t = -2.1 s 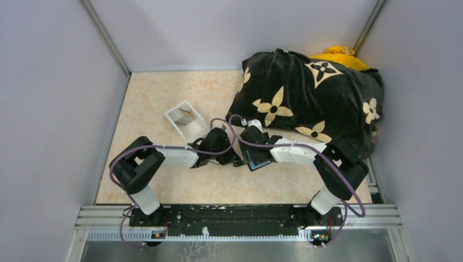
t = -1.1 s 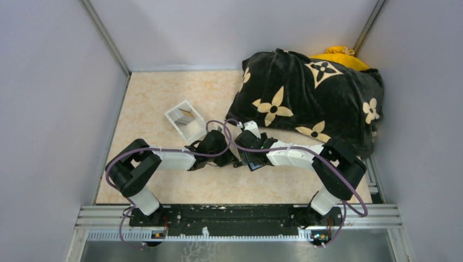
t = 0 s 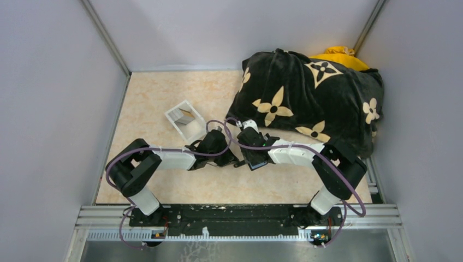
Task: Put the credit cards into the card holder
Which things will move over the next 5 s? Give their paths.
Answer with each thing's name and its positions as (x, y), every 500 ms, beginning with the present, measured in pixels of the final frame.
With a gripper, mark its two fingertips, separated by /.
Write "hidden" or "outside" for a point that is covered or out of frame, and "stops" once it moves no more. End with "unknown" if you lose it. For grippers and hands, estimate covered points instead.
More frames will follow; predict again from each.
black card holder: (261, 153) (261, 153) (261, 153) (261, 153) (261, 153) (261, 153) (260, 153) (259, 152) (256, 152) (249, 157) (249, 159)
robot's left gripper: (238, 160)/(238, 160) (238, 160)/(238, 160) (238, 160)/(238, 160) (237, 160)/(237, 160) (237, 160)/(237, 160) (237, 160)/(237, 160) (237, 160)/(237, 160) (237, 160)/(237, 160) (236, 160)/(236, 160) (225, 160)/(225, 160) (221, 171)/(221, 171)
robot's right gripper: (249, 156)/(259, 152) (248, 157)/(263, 150) (265, 141)/(282, 140) (277, 150)/(292, 155) (276, 148)/(287, 155) (275, 147)/(283, 154) (276, 151)/(281, 155) (278, 150)/(281, 152) (273, 148)/(273, 148) (265, 153)/(266, 153) (268, 154)/(269, 154)

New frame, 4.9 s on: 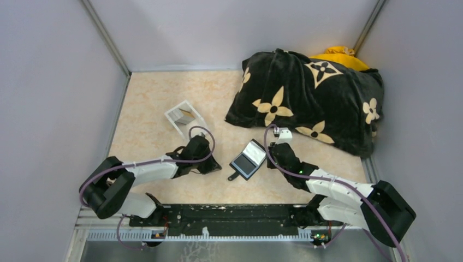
black card holder: (249, 159) (249, 159) (246, 161) (244, 163) stops
robot's left gripper: (221, 167)/(221, 167) (231, 187)/(231, 187) (233, 181)/(233, 181) (231, 178)/(231, 178) (232, 175)/(232, 175) (231, 174)/(231, 174) (230, 173)/(230, 173) (230, 173)/(230, 173) (231, 170)/(231, 170) stops
robot's right gripper: (267, 154)/(268, 154) (267, 154)/(268, 154) (264, 157)/(264, 157) (259, 160)/(259, 159) (246, 166)/(246, 166) (237, 177)/(243, 173) (242, 172)/(247, 170) (269, 148)/(270, 148) (251, 152)/(251, 152) (245, 158)/(246, 158) (242, 162)/(249, 162)

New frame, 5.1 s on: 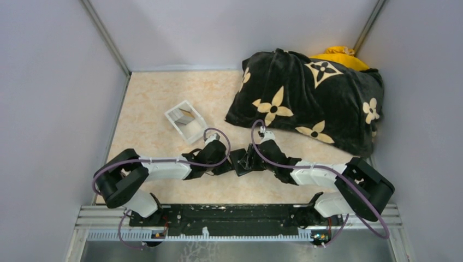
robot's left gripper: (232, 168)/(232, 168) (229, 168)/(229, 168) (221, 169)/(221, 169) (223, 161)/(223, 161) (220, 148)/(220, 148) (234, 142)/(234, 142) (236, 153)/(236, 153) stops
robot's right gripper: (241, 161)/(249, 162) (244, 163)/(253, 162) (240, 161)/(250, 160) (239, 161)/(246, 160) (237, 160)/(242, 160) (237, 160)/(242, 160) (236, 160)/(243, 159) (248, 163)/(254, 162) (248, 172)/(248, 171) (243, 171)/(244, 171) (245, 168)/(246, 168)

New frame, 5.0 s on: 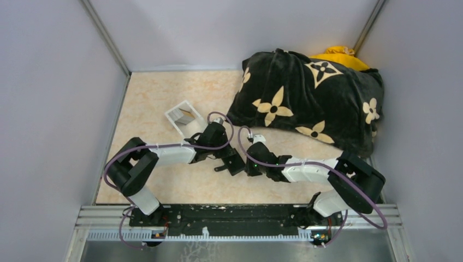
robot's right gripper: (245, 168)/(246, 168) (246, 161)/(247, 161) (245, 151)/(246, 151) (235, 141)/(236, 141) (234, 141)/(234, 140) (238, 130)/(254, 128) (255, 144)/(261, 144) (256, 151)/(262, 151) (256, 154)/(260, 155) stops

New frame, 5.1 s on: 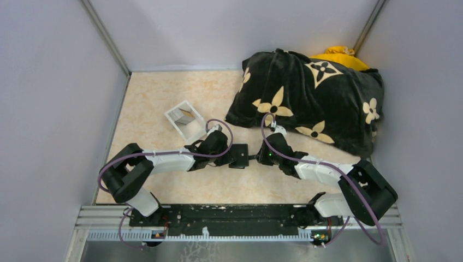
robot's left gripper: (235, 161)/(235, 161) (234, 161)/(234, 161) (234, 161)/(234, 161) (235, 161)/(235, 161) (235, 161)/(235, 161) (234, 161)/(234, 161) (234, 161)/(234, 161) (235, 161)/(235, 161) (233, 162)/(233, 162) (214, 169)/(214, 169) (218, 162)/(218, 162)
robot's right gripper: (256, 156)/(258, 156) (256, 155)/(256, 155) (251, 152)/(252, 152) (244, 153)/(245, 153) (243, 153)/(244, 153) (243, 153)/(243, 153) (243, 154)/(243, 153) (240, 152)/(240, 152) (237, 152)/(238, 152) stops

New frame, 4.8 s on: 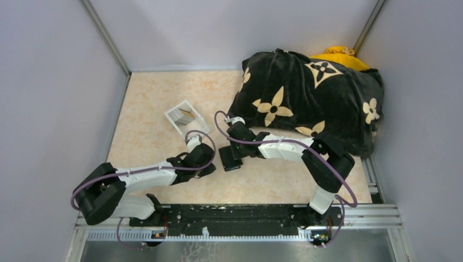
robot's left gripper: (214, 167)/(214, 167) (220, 159)/(220, 159) (220, 157)/(220, 157) (221, 156)/(221, 156) stops

